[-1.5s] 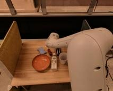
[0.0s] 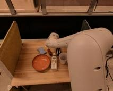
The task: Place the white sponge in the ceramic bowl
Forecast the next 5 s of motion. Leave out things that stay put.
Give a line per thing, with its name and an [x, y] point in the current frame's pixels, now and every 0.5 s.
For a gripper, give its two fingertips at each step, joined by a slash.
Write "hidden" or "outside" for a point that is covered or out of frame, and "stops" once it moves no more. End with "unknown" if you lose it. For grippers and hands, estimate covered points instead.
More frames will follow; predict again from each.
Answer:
pale blue-white sponge: [42, 51] [42, 51] [42, 51] [42, 51] [42, 51] [42, 51] [42, 51] [42, 51] [42, 51] [41, 50] [39, 48]
robot's right gripper: [44, 49]/[49, 40] [44, 49]/[49, 40] [44, 49]/[49, 40] [44, 50]/[48, 40] [40, 51]/[43, 41] [37, 52]/[42, 43] [37, 52]/[42, 44] [38, 53]/[43, 46] [38, 54]/[43, 47] [40, 51]/[41, 49] [37, 47]/[37, 46]

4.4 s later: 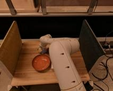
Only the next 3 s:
pale blue-white sponge: [42, 51] [39, 49] [38, 48] [40, 53] [41, 56] stops
robot's right gripper: [39, 52]/[41, 48] [38, 48]/[38, 47] [34, 46]/[35, 45] [36, 49]/[36, 49] [38, 55]/[38, 54] [37, 58]/[38, 51] [37, 60]/[39, 49]

